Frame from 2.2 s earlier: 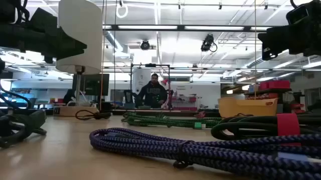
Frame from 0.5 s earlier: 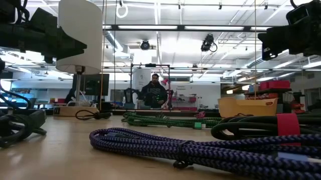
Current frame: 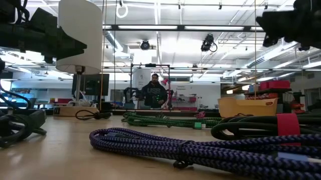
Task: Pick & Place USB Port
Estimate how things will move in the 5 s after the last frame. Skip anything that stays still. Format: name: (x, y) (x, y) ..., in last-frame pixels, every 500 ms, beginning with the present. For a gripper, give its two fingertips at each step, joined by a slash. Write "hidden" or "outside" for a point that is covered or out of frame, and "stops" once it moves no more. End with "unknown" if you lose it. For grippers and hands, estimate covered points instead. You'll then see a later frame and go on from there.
red coiled cable: (200, 116) (200, 116) (200, 116) (200, 116) (200, 116) (200, 116) (201, 115) (202, 106) (213, 84) (232, 73) (236, 78)
robot's left gripper: (84, 51)/(87, 47) (85, 51)/(87, 46) (85, 48)/(87, 42) (85, 44)/(87, 37) stops
robot's right gripper: (263, 13)/(257, 17) outside (243, 26)/(242, 30) (211, 72)/(214, 73) (194, 93)/(201, 96) (197, 105)/(207, 107) (195, 116)/(206, 118) (203, 118)/(203, 118) (209, 78)/(209, 78) (234, 73)/(234, 73) (241, 78)/(242, 77)

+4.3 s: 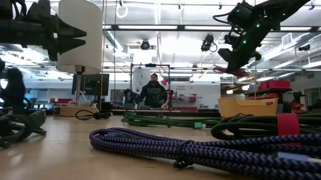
red coiled cable: (231, 71) (235, 76) (238, 81) (242, 86) (243, 98) hidden hidden hidden hidden hidden hidden
robot's right gripper: (228, 72)/(228, 72) (240, 74)/(240, 74) (244, 81)/(244, 81) (247, 86)/(247, 86) (244, 89)/(247, 84) (237, 86)/(241, 81) (218, 80)/(221, 81) (257, 82)/(258, 87) (309, 90)/(300, 94) outside outside

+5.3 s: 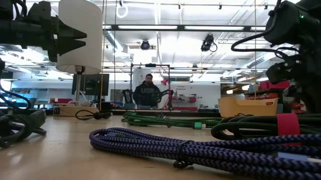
dark blue coiled cable: hidden (298, 82) (277, 76) (256, 70) (247, 78) (243, 85) hidden hidden hidden hidden hidden
robot's right gripper: outside (298, 84)/(297, 84) (249, 60)/(249, 60) (246, 69)/(246, 69) (238, 75)/(238, 75) (239, 87)/(239, 86) (239, 88)/(239, 86) (235, 89)/(235, 86) (229, 85)/(229, 87) (242, 83)/(243, 86) (256, 114)/(259, 115)

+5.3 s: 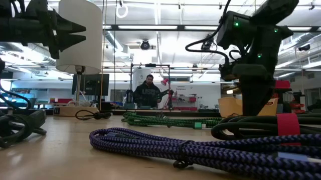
robot's right gripper: (245, 120)/(249, 121) (254, 129)/(255, 129) (267, 96)/(267, 97) outside outside outside outside outside outside outside outside/(312, 50)

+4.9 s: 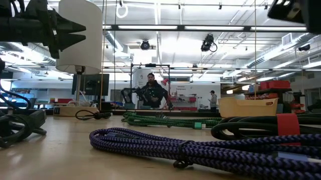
black cable with red strap: (273, 129) (273, 129) (273, 129) (275, 128) (290, 109) hidden hidden hidden hidden hidden hidden
robot's right gripper: outside/(320, 38) outside/(299, 78) (316, 114)/(290, 118) (306, 137)/(285, 136) outside outside outside outside outside outside outside

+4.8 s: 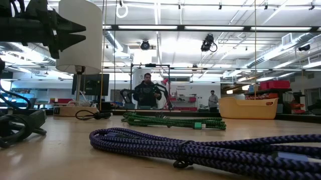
small black looped cable: (93, 115) (93, 115) (93, 115) (93, 115) (93, 115) (102, 108) (133, 48) (140, 23) (140, 10) (140, 6) (144, 9)
robot's left gripper: (86, 37)/(86, 29) (87, 35)/(85, 26) (100, 56)/(103, 51) (95, 97)/(100, 97) (94, 118)/(99, 118) (100, 117)/(101, 116) (144, 42)/(144, 40) (150, 6)/(149, 4) (150, 0)/outside outside (151, 3)/outside

